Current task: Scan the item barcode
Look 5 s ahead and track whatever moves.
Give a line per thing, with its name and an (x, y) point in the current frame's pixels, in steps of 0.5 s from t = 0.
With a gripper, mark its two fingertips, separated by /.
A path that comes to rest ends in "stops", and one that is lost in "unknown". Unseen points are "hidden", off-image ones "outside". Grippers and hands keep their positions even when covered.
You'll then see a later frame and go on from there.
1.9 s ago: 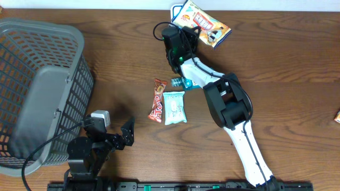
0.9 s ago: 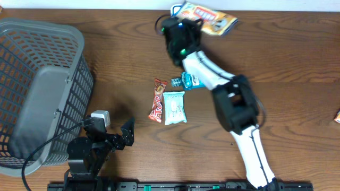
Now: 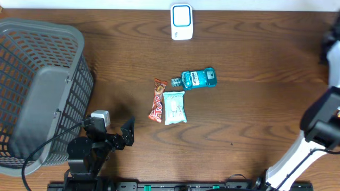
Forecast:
blue mouthwash bottle: (195, 79) (195, 79) (195, 79) (195, 79) (195, 79) (196, 82) (197, 86) (196, 88) (191, 86) (186, 89) (181, 93)
red candy bar: (157, 100) (157, 100) (157, 100) (157, 100) (157, 100) (157, 100) (157, 100) (157, 100) (156, 100) (151, 99) (146, 98)
pale blue wipes pack: (175, 108) (175, 108) (175, 108) (175, 108) (175, 108) (175, 108) (174, 108) (174, 109) (174, 110) (175, 114) (175, 118)
robot's right gripper: outside outside (322, 6)/outside (186, 54)/(205, 49) (178, 83)/(188, 64) (175, 85)/(181, 68) (174, 84)/(175, 80) (175, 81)/(176, 77) (177, 75)/(179, 71) (179, 70)/(182, 66) (179, 70)/(182, 65)

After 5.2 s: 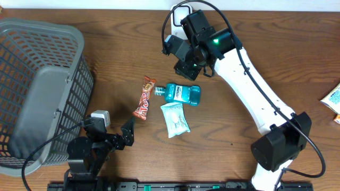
blue mouthwash bottle: (180, 94) (180, 94) (180, 94) (185, 101) (185, 103) (183, 103) (184, 103) (186, 101) stops
pale blue wipes pack: (175, 120) (175, 120) (175, 121) (174, 127) (173, 130) stops
robot's right gripper: (177, 73)/(183, 63) (164, 104)/(173, 80) (166, 102)/(173, 82) (172, 104)/(176, 95) (174, 109)/(178, 102) (171, 100)/(179, 88) (172, 99)/(178, 89) (177, 95)/(185, 85) (173, 93)/(185, 80) (169, 94)/(186, 78) (168, 76)/(189, 60)

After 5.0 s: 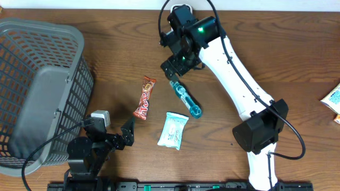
blue mouthwash bottle: (186, 100) (186, 100) (186, 100) (187, 100) (186, 101) (179, 85) (168, 67) (168, 67) (181, 59) (213, 50) (242, 58)
robot's right gripper: (168, 76)/(189, 60) (171, 93)/(189, 81) (172, 94)/(187, 83) (177, 95)/(186, 89) (174, 96)/(179, 93) (168, 78)/(173, 74) (151, 51)/(156, 46) (148, 50)/(152, 45) (165, 54)/(169, 47) (207, 40)/(213, 33) (230, 49)/(238, 42)

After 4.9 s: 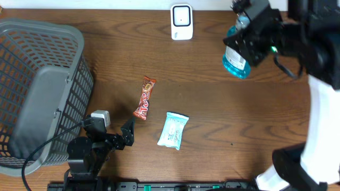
blue mouthwash bottle: (238, 50) (258, 88) (217, 84) (207, 78) (196, 81) (187, 86) stops
robot's right gripper: (228, 41)/(237, 33) (251, 75)/(261, 68) (211, 72)/(218, 68) (200, 66)/(206, 62) (183, 78)/(187, 72) (176, 85)/(185, 69) (177, 82)/(192, 58) (202, 110)/(224, 86) (205, 132)/(225, 110) (196, 98)/(220, 89) (179, 69)/(206, 62)

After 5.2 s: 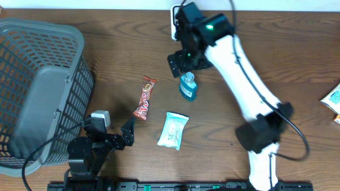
blue mouthwash bottle: (188, 86) (188, 86) (188, 86) (188, 87) (186, 89) (173, 92) (172, 92) (186, 106) (201, 105) (210, 88) (212, 71)
robot's right gripper: (174, 73)/(199, 65) (176, 82)/(198, 73) (176, 84)/(197, 75) (184, 88)/(194, 83) (185, 87)/(191, 83) (174, 90)/(179, 87) (173, 78)/(176, 77) (199, 104)/(201, 102) (201, 114)/(202, 112) (211, 84)/(218, 83) (207, 59)/(215, 57)

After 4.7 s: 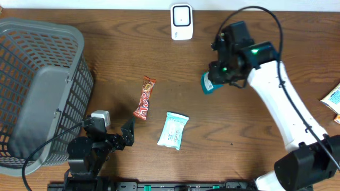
blue mouthwash bottle: (214, 81) (211, 64) (207, 37) (195, 19) (185, 13) (181, 17) (181, 17) (222, 26) (270, 37) hidden (331, 83)
robot's right gripper: (210, 75)/(218, 74) (202, 48)/(209, 46) (199, 32)/(206, 29) (189, 7)/(194, 4) (173, 7)/(176, 3) (170, 13)/(173, 10) (168, 11)/(170, 7) (196, 17)/(198, 13) (280, 30)/(287, 28) (338, 61)/outside (327, 36)/outside

